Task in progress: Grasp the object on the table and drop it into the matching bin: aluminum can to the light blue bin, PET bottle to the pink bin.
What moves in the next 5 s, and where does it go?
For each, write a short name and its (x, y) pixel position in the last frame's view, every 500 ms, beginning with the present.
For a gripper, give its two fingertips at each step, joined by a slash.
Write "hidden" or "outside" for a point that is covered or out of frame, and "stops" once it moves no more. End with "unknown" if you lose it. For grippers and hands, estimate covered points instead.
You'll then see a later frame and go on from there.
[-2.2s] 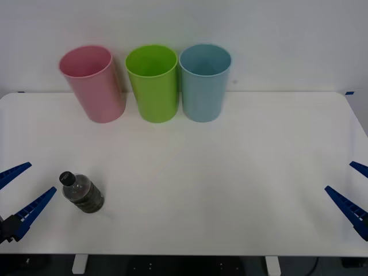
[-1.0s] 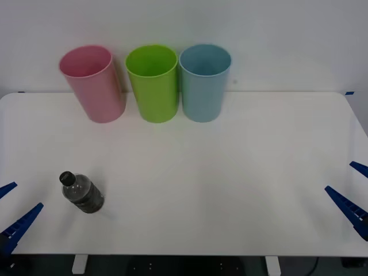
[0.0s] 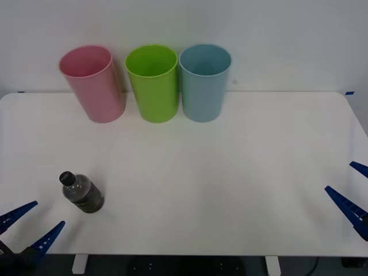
PET bottle with black cap: (83, 193) (83, 193) (83, 193) (83, 193) (83, 193) (81, 193) (77, 192) (52, 175) (23, 141) (24, 97) (31, 66)
robot's left gripper: (60, 222)/(34, 204) (74, 214)/(49, 195) (87, 206)/(62, 189) (99, 200)/(74, 183) (103, 196)/(79, 179) (97, 191)/(84, 182) (88, 186)/(82, 183) (64, 169)/(58, 166) (36, 132)/(29, 131) (34, 88)/(28, 88) (39, 54)/(32, 54)

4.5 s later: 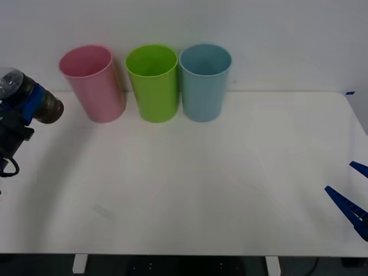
PET bottle with black cap: (24, 94) (31, 64) (42, 38) (59, 26) (68, 24) (87, 66) hidden hidden hidden hidden hidden
robot's left gripper: (34, 85)/(28, 85) (40, 52)/(33, 52) (51, 33)/(44, 33) (68, 23)/(61, 23) (75, 21)/(69, 21) (84, 20)/(61, 20) (92, 23)/(61, 25) (83, 35)/(54, 37) (66, 59)/(38, 59) (48, 97)/(18, 89) (27, 138)/outside

